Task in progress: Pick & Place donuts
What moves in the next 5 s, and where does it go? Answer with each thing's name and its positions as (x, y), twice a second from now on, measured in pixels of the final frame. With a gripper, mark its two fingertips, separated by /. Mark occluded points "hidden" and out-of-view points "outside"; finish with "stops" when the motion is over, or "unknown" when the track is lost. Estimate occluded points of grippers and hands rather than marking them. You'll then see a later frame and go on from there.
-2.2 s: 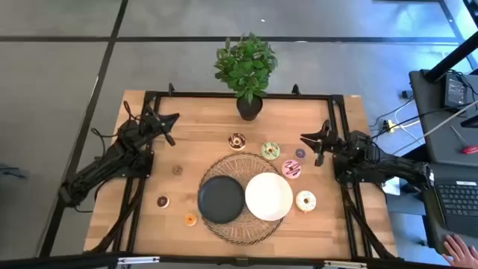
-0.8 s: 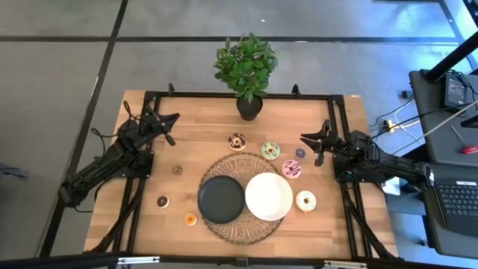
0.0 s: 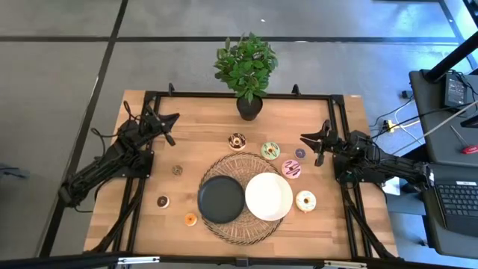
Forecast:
robot's right gripper: (300, 138)/(301, 135) (300, 138)/(301, 136) (302, 131)/(303, 129) (302, 133)/(302, 131) (304, 130)/(304, 126) (312, 123)/(312, 116) (284, 134)/(287, 127) (274, 145)/(279, 139) (271, 150)/(276, 144) (272, 151)/(276, 147) (272, 146)/(272, 145)

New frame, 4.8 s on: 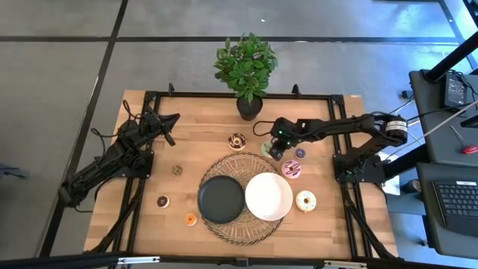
green frosted donut: (270, 149) (266, 162) (267, 178) (267, 182) stops
robot's right gripper: (273, 147)/(274, 146) (269, 161)/(270, 160) (270, 178)/(271, 176) (270, 180)/(271, 178) (271, 182)/(272, 180) (271, 182)/(272, 180) (270, 184)/(273, 179) (269, 183)/(273, 178) (268, 180)/(272, 175) (280, 174)/(284, 170) (283, 175)/(288, 170)

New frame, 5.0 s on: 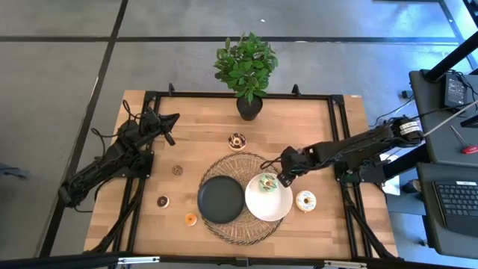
robot's right gripper: (283, 175)/(288, 170) (283, 171)/(289, 167) (284, 168)/(289, 164) (284, 167)/(289, 163) (287, 168)/(292, 164) (287, 169)/(291, 166) (284, 167)/(285, 166) (276, 188)/(277, 187) (273, 207)/(274, 205) (270, 211)/(271, 210) (268, 213)/(269, 211)

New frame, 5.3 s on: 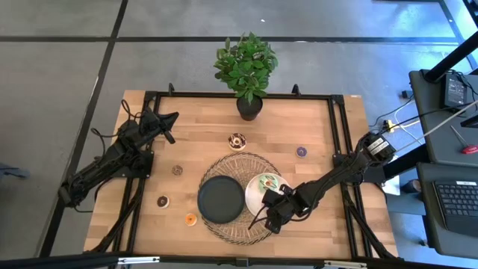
robot's right gripper: (268, 214)/(270, 208) (269, 213)/(272, 207) (268, 213)/(271, 207) (268, 213)/(272, 206) (277, 207)/(282, 200) (303, 195)/(309, 188) (307, 201)/(313, 196) (309, 200)/(315, 194) (312, 198)/(315, 196) (300, 194)/(301, 192) (285, 193)/(286, 191)

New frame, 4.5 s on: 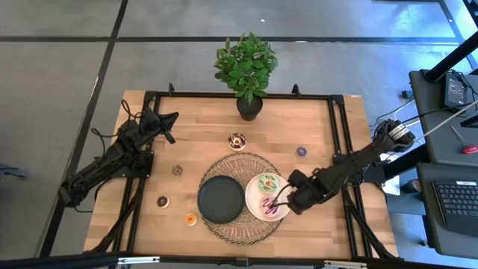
robot's left gripper: (178, 113)/(178, 113) (178, 113)/(178, 113) (178, 113)/(178, 113) (178, 113)/(178, 113) (178, 113)/(178, 113) (178, 114)/(178, 114) (179, 114)/(179, 114) (179, 114)/(179, 114) (178, 113)/(180, 116) (180, 115)/(182, 120) (179, 137)/(181, 142)
robot's right gripper: (300, 194)/(301, 192) (285, 193)/(286, 191) (285, 194)/(287, 192) (284, 196)/(288, 191) (287, 197)/(292, 191) (288, 189)/(292, 182) (269, 175)/(271, 168) (247, 165)/(248, 157) (248, 159)/(248, 152) (265, 153)/(264, 146) (275, 146)/(275, 140)

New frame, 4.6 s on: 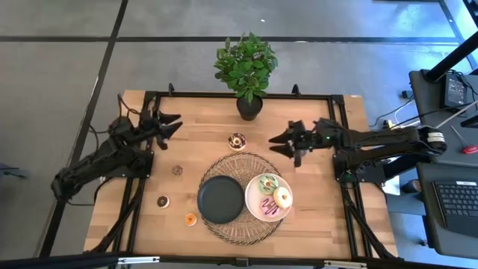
robot's left gripper: (181, 116)/(182, 122) (177, 141)/(180, 145) (176, 156)/(180, 160) (174, 163)/(178, 167) (172, 164)/(177, 169) (176, 166)/(180, 169) (177, 168)/(179, 170) (177, 168)/(179, 171) (178, 169)/(179, 170) (206, 167)/(206, 167) (220, 184)/(221, 185)

